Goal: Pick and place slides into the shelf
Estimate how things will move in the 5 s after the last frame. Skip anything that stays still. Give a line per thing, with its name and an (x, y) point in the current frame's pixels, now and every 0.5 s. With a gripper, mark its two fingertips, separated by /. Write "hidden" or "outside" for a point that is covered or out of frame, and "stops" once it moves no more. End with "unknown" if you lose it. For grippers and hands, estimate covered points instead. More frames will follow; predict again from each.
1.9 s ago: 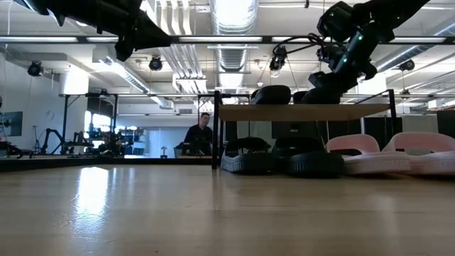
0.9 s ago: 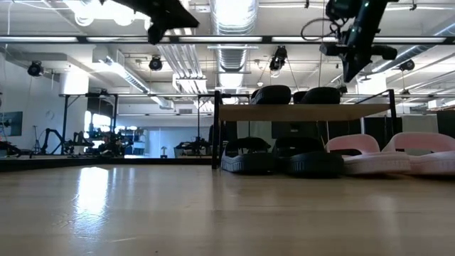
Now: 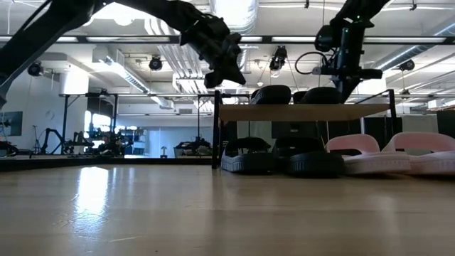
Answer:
black slide sandal: (271, 95) (268, 95) (260, 94) (258, 94) (261, 93) (270, 94) (268, 93) (270, 93) stops
black slide sandal: (318, 96) (315, 95) (305, 95) (303, 95) (308, 95) (321, 95) stops
robot's left gripper: (241, 80)/(241, 80) (238, 91)/(238, 91) (239, 91)/(239, 91) (226, 102)/(226, 102) (238, 105)/(238, 105) (243, 103)/(243, 103) (232, 94)/(232, 94) (242, 96)/(242, 96) (251, 94)/(251, 94) (241, 101)/(241, 101) (246, 98)/(246, 98)
robot's right gripper: (341, 103)/(342, 103) (327, 111)/(327, 111) (314, 104)/(315, 104) (317, 99)/(317, 99) (322, 101)/(322, 101) (327, 101)/(327, 101) (351, 90)/(351, 90) (357, 98)/(357, 98) (343, 102)/(343, 102) (350, 97)/(350, 97) (345, 98)/(345, 98)

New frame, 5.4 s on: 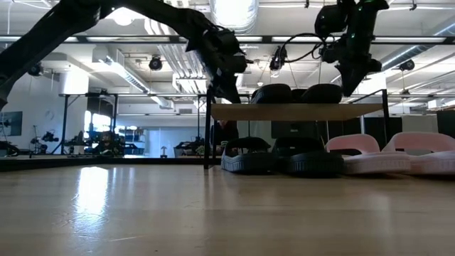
black slide sandal: (248, 156) (248, 156) (248, 156) (248, 156) (248, 156) (247, 156) (241, 156) stops
black slide sandal: (307, 158) (307, 158) (307, 158) (307, 158) (307, 158) (306, 158) (299, 158) stops
pink slide sandal: (365, 155) (365, 155) (365, 155) (365, 155) (365, 155) (363, 155) (351, 155) stops
pink slide sandal: (425, 154) (425, 154) (425, 154) (424, 155) (424, 156) (421, 156) (411, 155) (409, 155) (409, 155) (409, 155) (404, 155)
robot's left gripper: (238, 102)/(238, 102) (223, 72)/(223, 72) (193, 87)/(193, 87) (170, 78)/(170, 78) (170, 77)/(170, 77) (170, 77)/(170, 77) (170, 77)/(170, 77) (170, 78)/(170, 78) stops
robot's right gripper: (345, 97)/(345, 97) (368, 65)/(368, 65) outside outside (428, 133)/(429, 133) (412, 155)/(412, 155) (389, 146)/(390, 146) (404, 107)/(405, 107) outside outside outside

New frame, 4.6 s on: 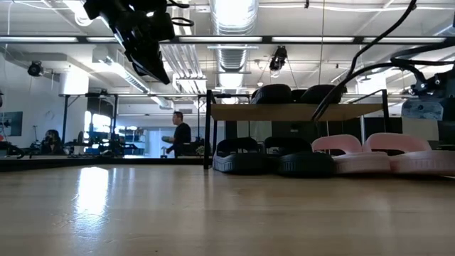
black slide sandal: (298, 158) (297, 158) (296, 158) (295, 158) (290, 157) (286, 157) stops
robot's left gripper: (167, 80)/(167, 80) (168, 80)/(168, 80) (158, 80)/(158, 80) (152, 94)/(152, 94) (151, 89)/(151, 89) (154, 88)/(154, 88) stops
robot's right gripper: outside outside (419, 171)/(419, 171) (344, 164)/(344, 164) (325, 172)/(325, 172) (313, 161)/(313, 162) (305, 156)/(305, 156) (273, 147)/(273, 148) (239, 165)/(240, 165) (222, 156)/(222, 156) (279, 149)/(279, 149)

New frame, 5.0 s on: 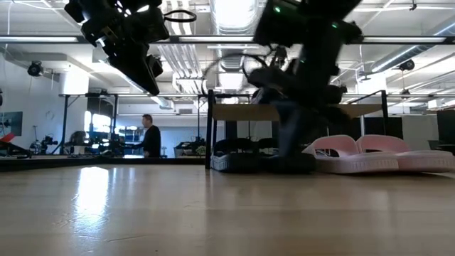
black slide sandal: (285, 157) (273, 156) stops
pink slide sandal: (348, 155) (348, 155) (348, 155) (348, 155) (348, 155) (348, 155) (348, 155) (348, 155) (344, 155) (336, 155) (316, 154)
robot's left gripper: (156, 90)/(156, 90) (154, 94)/(154, 94) (154, 94)/(154, 94) (151, 99)/(151, 99) stops
robot's right gripper: (279, 149)/(279, 149) (285, 163)/(286, 163) (273, 159)/(273, 159) (237, 166)/(237, 166) (257, 160)/(257, 161) (275, 166)/(275, 166) (246, 159)/(246, 159) (244, 155)/(244, 155) (321, 154)/(322, 154) (381, 178)/(382, 178) (328, 160)/(328, 160)

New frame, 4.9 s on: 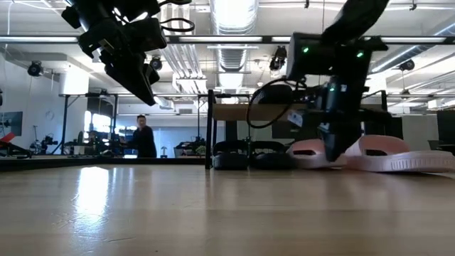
pink slide sandal: (397, 155) (397, 155) (395, 155) (360, 153) (352, 152) stops
robot's left gripper: (152, 100)/(152, 100) (152, 101)/(152, 101) (152, 100)/(152, 100) (152, 100)/(152, 100) (152, 100)/(152, 100) (152, 100)/(152, 100) (152, 100)/(152, 100) (152, 100)/(152, 100) (152, 100)/(152, 100) (152, 95)/(152, 95) (171, 13)/(171, 13)
robot's right gripper: (334, 162)/(334, 161) (341, 161)/(341, 161) outside (404, 164)/(405, 164) (375, 154)/(375, 154) (363, 167)/(364, 167) (331, 163)/(331, 163) (358, 168)/(358, 168) (364, 165)/(365, 165) (349, 152)/(349, 153) outside

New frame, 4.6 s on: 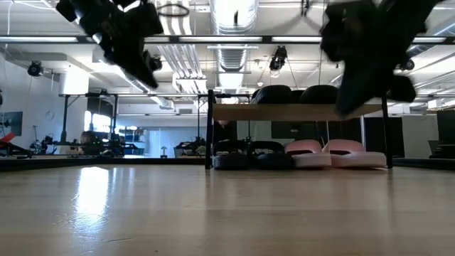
robot's left gripper: (154, 87)/(154, 87) outside outside (131, 28)/(131, 28) (116, 57)/(116, 57) (114, 83)/(114, 83) (115, 99)/(115, 99) (114, 104)/(114, 104) stops
robot's right gripper: (335, 127)/(335, 127) outside outside (332, 17)/(332, 18) (355, 25)/(355, 26) (356, 36)/(356, 37) (398, 19)/(398, 19) (376, 58)/(376, 58) stops

